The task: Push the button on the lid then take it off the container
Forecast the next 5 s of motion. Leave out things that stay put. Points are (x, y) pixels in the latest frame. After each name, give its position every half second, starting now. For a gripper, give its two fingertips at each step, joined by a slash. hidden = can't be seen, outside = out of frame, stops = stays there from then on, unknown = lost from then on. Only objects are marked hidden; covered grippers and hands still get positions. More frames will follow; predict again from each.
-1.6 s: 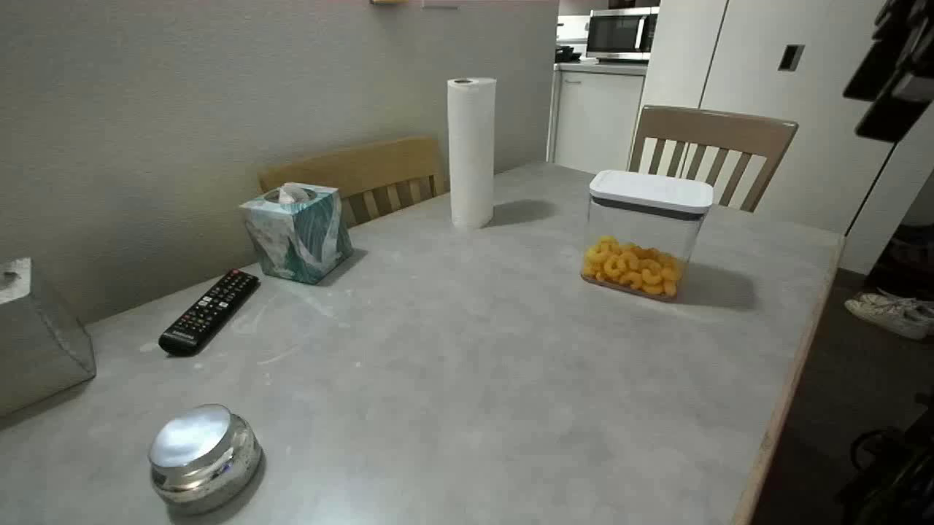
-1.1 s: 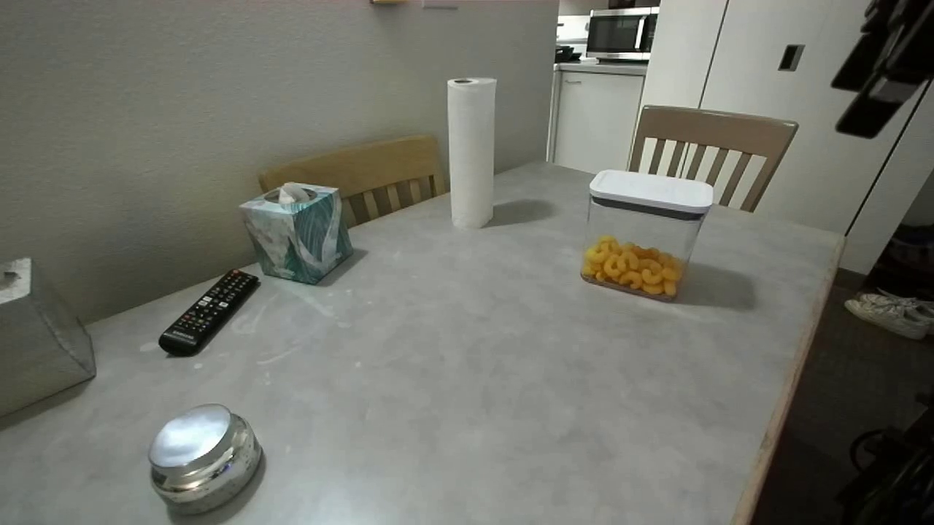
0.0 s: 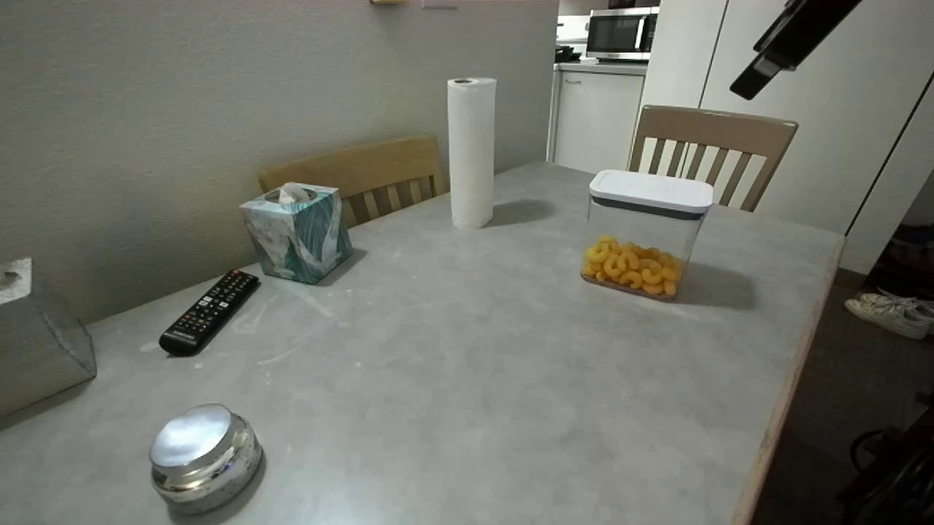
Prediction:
gripper: (758, 50)/(739, 89) (740, 105)/(740, 131) (739, 101)/(738, 127) (745, 115)/(758, 136) (752, 102)/(784, 101) (710, 140)/(725, 146) (693, 147)/(704, 155) (656, 164)/(660, 177) (675, 181)/(676, 188) (666, 171)/(666, 172) (645, 166)/(645, 166)

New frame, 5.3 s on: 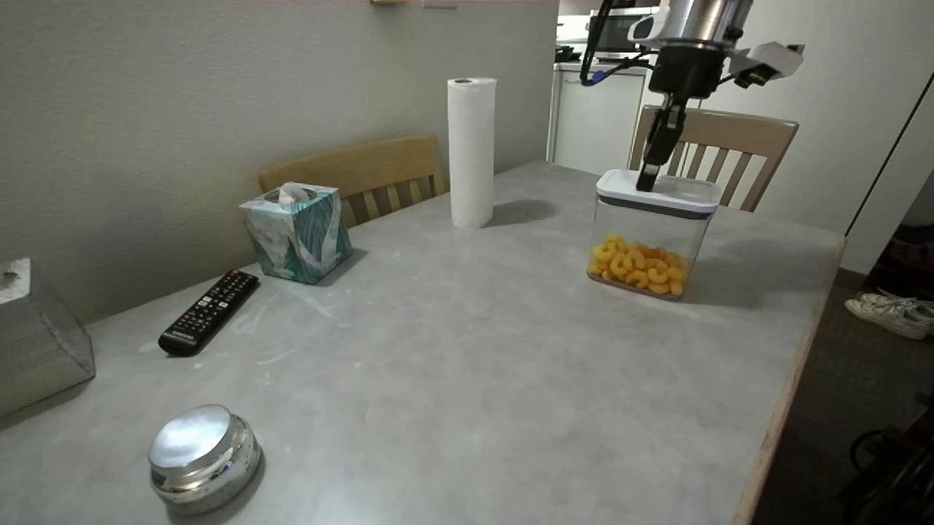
clear container of cheese puffs: (648, 246) (647, 247) (644, 248) (644, 249) (655, 245) (659, 243) (662, 240) stops
gripper: (644, 189)/(644, 189) (656, 179)/(656, 179) (654, 191)/(654, 191) (649, 199)/(649, 199) (664, 195)/(664, 195) (676, 186)/(676, 186) (678, 173)/(678, 173) (673, 185)/(673, 185) (670, 187)/(670, 187) (676, 184)/(676, 185) (675, 168)/(678, 175)

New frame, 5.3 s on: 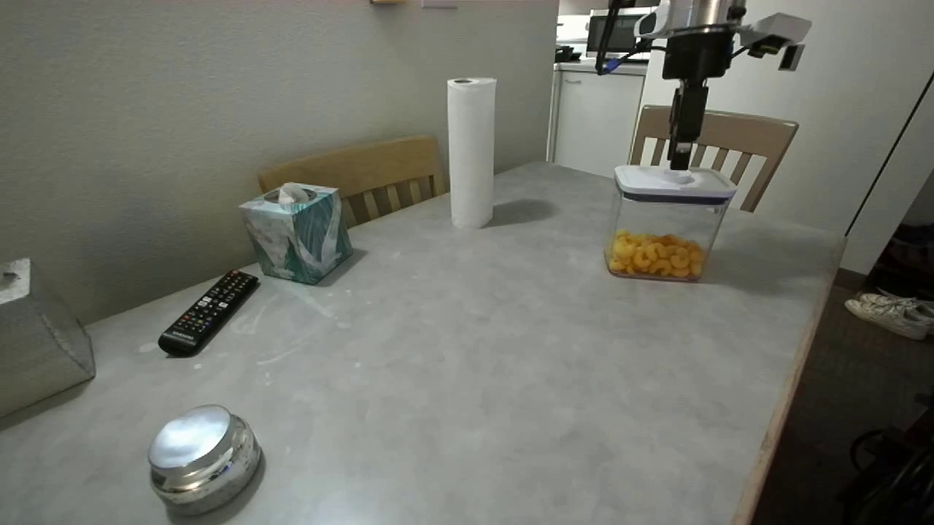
white push-button lid: (676, 182) (676, 182) (676, 182) (676, 182) (676, 181) (677, 181) (682, 185) (686, 186) (689, 187) (692, 189) (695, 195)
clear container of cheese puffs: (665, 232) (665, 232) (665, 232) (665, 232) (665, 232) (667, 232) (672, 234) (675, 237) (678, 239) (680, 241) (683, 249)
gripper: (674, 160)/(679, 170) (670, 160)/(684, 170) (675, 163)/(708, 170) (662, 167)/(698, 172) (657, 171)/(682, 178) (659, 171)/(681, 179) (666, 173)/(679, 178) (675, 176)/(677, 177) (675, 175)/(676, 176) (675, 169)/(674, 177) (677, 172)/(673, 184)

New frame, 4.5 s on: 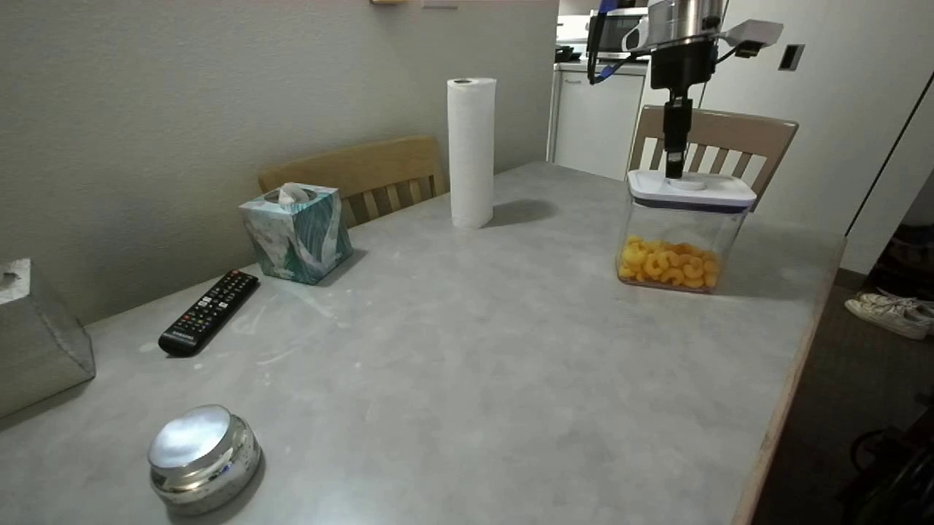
white push-button lid: (692, 188) (695, 194) (698, 200) (702, 205) stops
clear container of cheese puffs: (680, 241) (683, 248) (686, 256) (689, 262) stops
gripper: (674, 169)/(674, 177) (676, 171)/(673, 183) (688, 183)/(680, 196) (700, 184)/(688, 197) (697, 182)/(690, 188) (704, 168)/(687, 180) (701, 168)/(684, 179) (704, 178)/(685, 193) (703, 179)/(681, 197) (716, 184)/(689, 204) (736, 193)/(708, 214)

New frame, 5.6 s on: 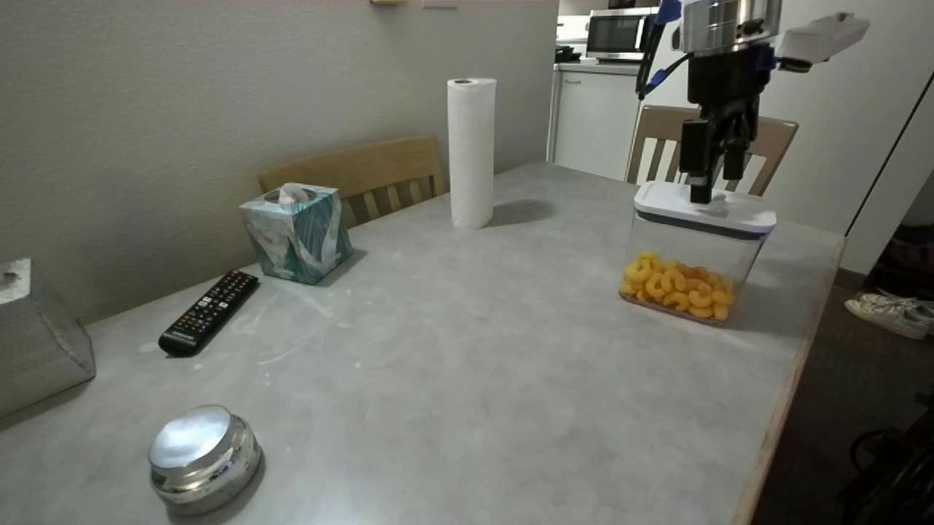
white push-button lid: (705, 209) (706, 208) (707, 204) (711, 177) (715, 150) (700, 144) (644, 176) (595, 213) (574, 264) (569, 274) (570, 276)
gripper: (728, 179)/(701, 201) (716, 188)/(700, 201) (715, 189)/(700, 202) (743, 163)/(723, 177) (768, 103)/(746, 117) (703, 123)/(683, 138) (635, 176)/(617, 192) (602, 183)/(584, 198) (578, 168)/(560, 183) (548, 168)/(533, 183) (561, 176)/(542, 198)

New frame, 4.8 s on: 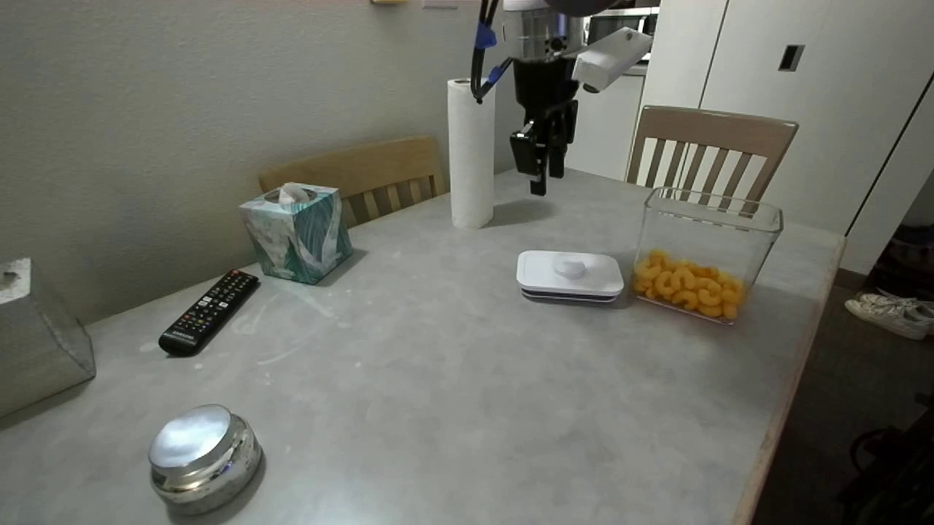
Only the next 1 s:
gripper: (553, 176)/(538, 191) (576, 173)/(552, 200) (622, 146)/(598, 173)

